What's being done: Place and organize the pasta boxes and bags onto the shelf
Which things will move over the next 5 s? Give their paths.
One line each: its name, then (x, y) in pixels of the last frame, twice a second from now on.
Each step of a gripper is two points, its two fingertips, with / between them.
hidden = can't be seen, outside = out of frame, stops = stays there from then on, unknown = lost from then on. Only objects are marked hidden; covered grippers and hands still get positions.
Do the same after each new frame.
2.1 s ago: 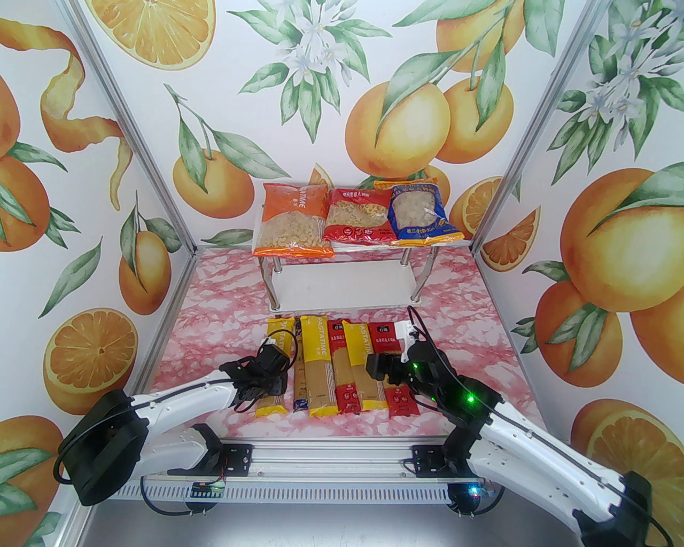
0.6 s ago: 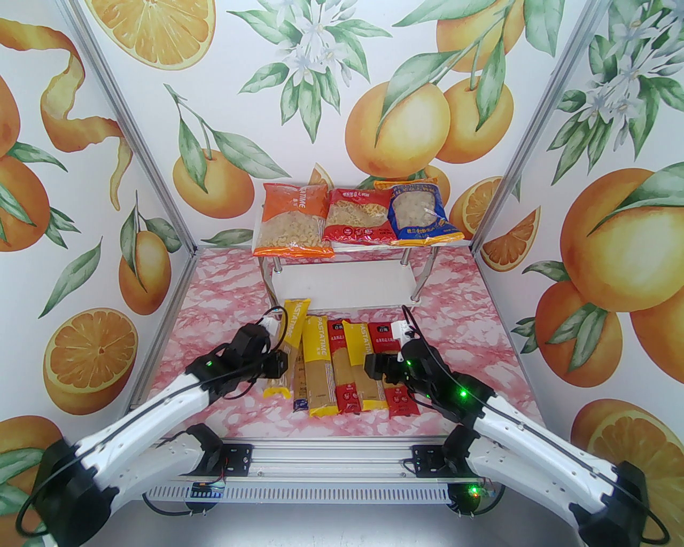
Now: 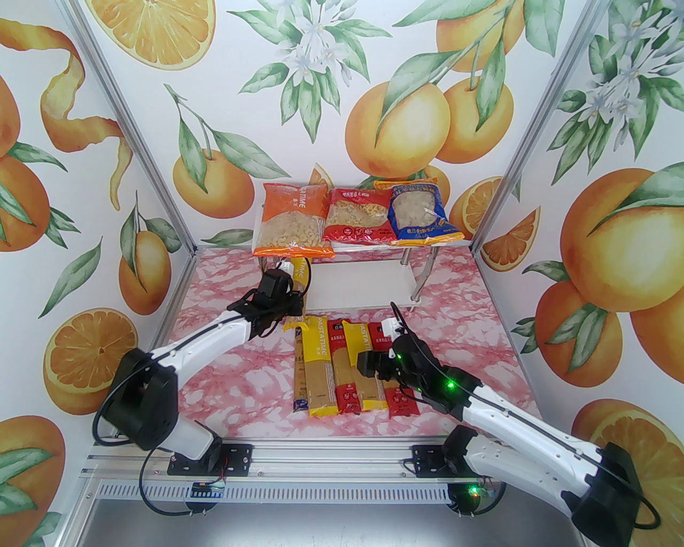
yellow spaghetti bag: (318, 365) (318, 365) (318, 365) (318, 365) (318, 365) (318, 365) (318, 365) (318, 365) (318, 364) (318, 358) (318, 337)
left gripper: (286, 302)/(303, 304) (284, 303)/(302, 306) (282, 303)/(301, 306) (280, 293)/(305, 292) (281, 303)/(307, 307) (267, 339)/(290, 342) (253, 351)/(274, 353) (251, 352)/(272, 354) stops
right gripper: (359, 361)/(382, 357) (359, 361)/(382, 357) (358, 361)/(381, 357) (359, 361)/(382, 357) (359, 361)/(382, 357) (330, 387)/(350, 378) (301, 384)/(323, 376) (302, 384)/(327, 378) (307, 382)/(330, 379) (310, 376)/(330, 373) (311, 352)/(330, 349)

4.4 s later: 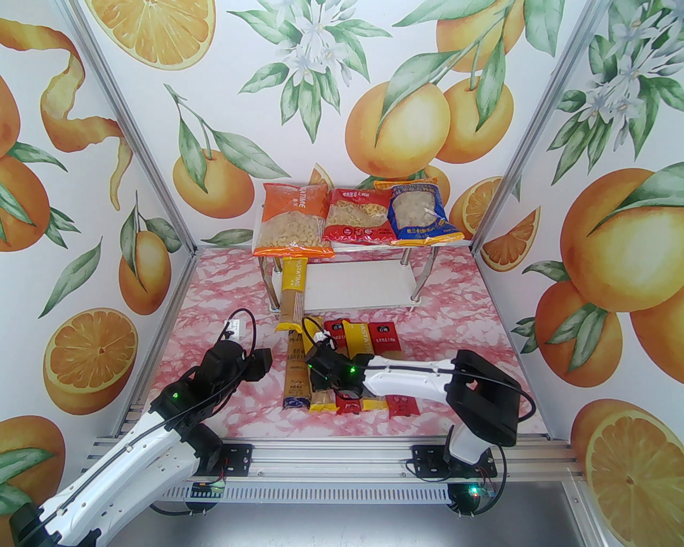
yellow spaghetti bag: (317, 362) (318, 341) (319, 320) (320, 299) (314, 294) stops
left gripper: (247, 352)/(268, 355) (248, 348)/(269, 351) (248, 344)/(270, 348) (249, 341)/(271, 344) (248, 340)/(270, 343) (246, 341)/(269, 344) (246, 342)/(268, 345) (249, 346)/(271, 351) (272, 357)/(293, 364) (314, 363)/(333, 372) (306, 354)/(327, 360)
right gripper: (310, 380)/(330, 377) (311, 356)/(330, 354) (311, 333)/(330, 330) (312, 309)/(330, 307) (307, 302)/(325, 300) (305, 299)/(325, 297) (305, 297)/(327, 294) (313, 300)/(335, 296) (341, 322)/(363, 316) (372, 347)/(394, 342) (354, 377)/(377, 372)

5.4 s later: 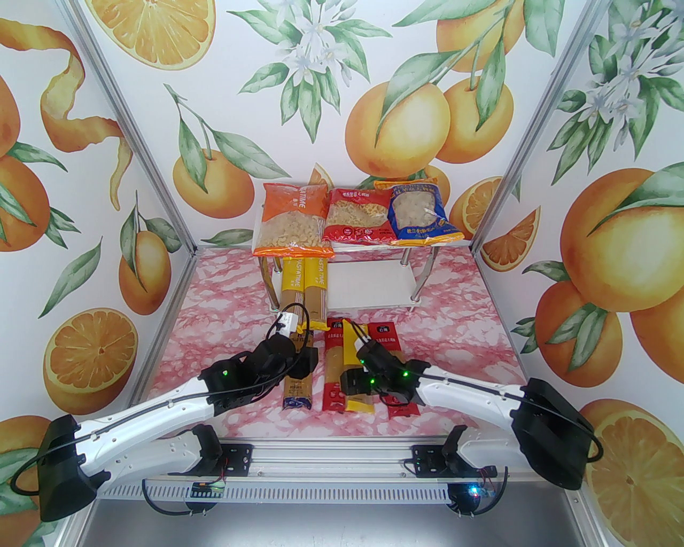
yellow spaghetti bag: (357, 365) (353, 366) (352, 366) (352, 366) (353, 367) (354, 368) (358, 369) (357, 367) (355, 361) (350, 348) (345, 326)
left gripper: (294, 349)/(316, 354) (306, 359)/(326, 367) (344, 382)/(362, 395) (348, 388)/(369, 401) (347, 387)/(368, 398) (344, 385)/(367, 393) (345, 382)/(361, 389) (341, 378)/(356, 384) (339, 368)/(352, 375) (333, 355)/(347, 363) (330, 337)/(345, 343)
right gripper: (343, 382)/(367, 378) (357, 363)/(380, 358) (383, 348)/(405, 345) (388, 346)/(410, 342) (391, 343)/(413, 340) (393, 341)/(416, 339) stops

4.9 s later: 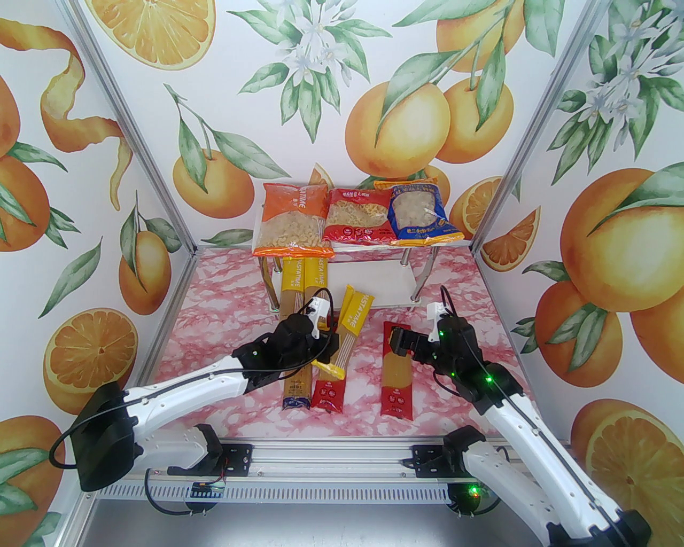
yellow spaghetti bag: (345, 331) (342, 307) (343, 296) (339, 293) stops
left gripper: (330, 342)/(344, 348) (331, 318)/(346, 323) (335, 308)/(349, 311) (332, 305)/(348, 308) (329, 304)/(347, 306) (327, 305)/(347, 307) (325, 306)/(347, 308) (307, 334)/(330, 337) (284, 371)/(308, 375) (287, 373)/(311, 377) (287, 376)/(312, 379)

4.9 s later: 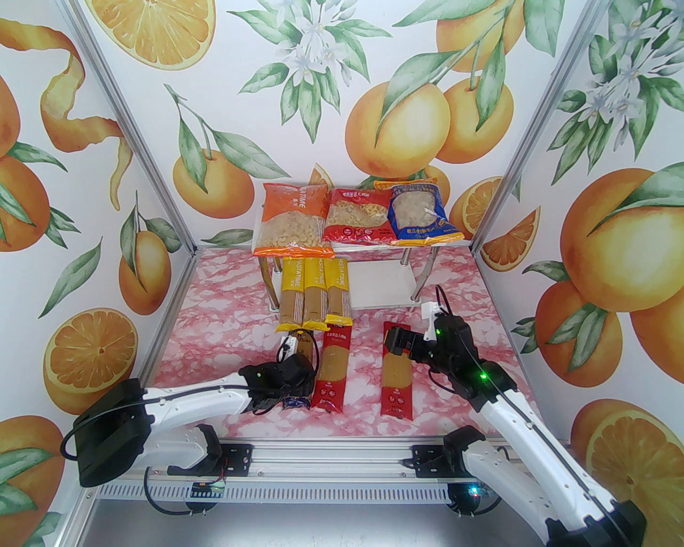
dark blue spaghetti bag: (299, 364) (299, 364) (299, 365) (297, 366) (295, 369) (298, 375) (300, 382) (321, 374) (357, 342) (369, 312) (366, 298)
left gripper: (286, 376)/(312, 379) (287, 376)/(311, 379) (287, 377)/(310, 380) (284, 381)/(304, 385) (281, 384)/(298, 390) (279, 388)/(295, 396) (278, 392)/(291, 401) (295, 381)/(307, 392) (339, 348)/(350, 358) (358, 324)/(371, 330) (358, 312)/(372, 316)

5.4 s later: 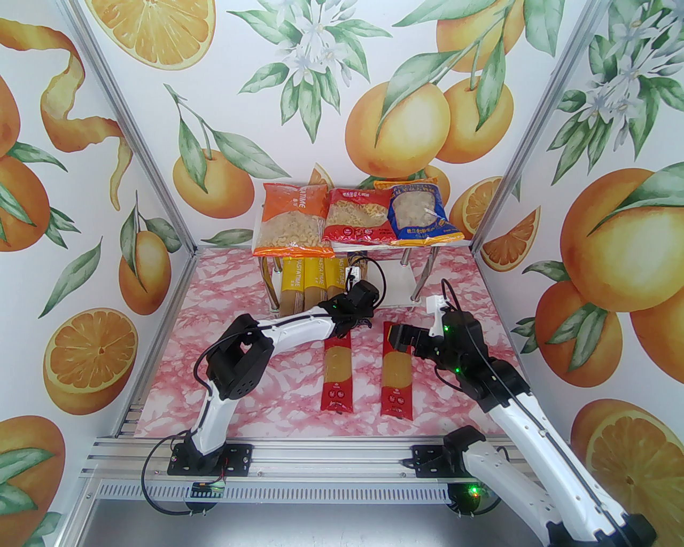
left gripper: (355, 304)/(370, 307) (358, 299)/(373, 301) (354, 299)/(370, 301) (351, 298)/(368, 300) (346, 294)/(370, 296) (337, 297)/(361, 299) (292, 314)/(315, 314) (239, 334)/(262, 331) stops
right gripper: (391, 332)/(414, 330) (391, 333)/(414, 331) (392, 334)/(414, 332) (392, 334)/(415, 332) (392, 334)/(415, 332) (392, 335)/(415, 333) (389, 347)/(411, 344) (384, 365)/(407, 362) (383, 379)/(407, 376) (383, 384)/(409, 381) (384, 389)/(410, 387)

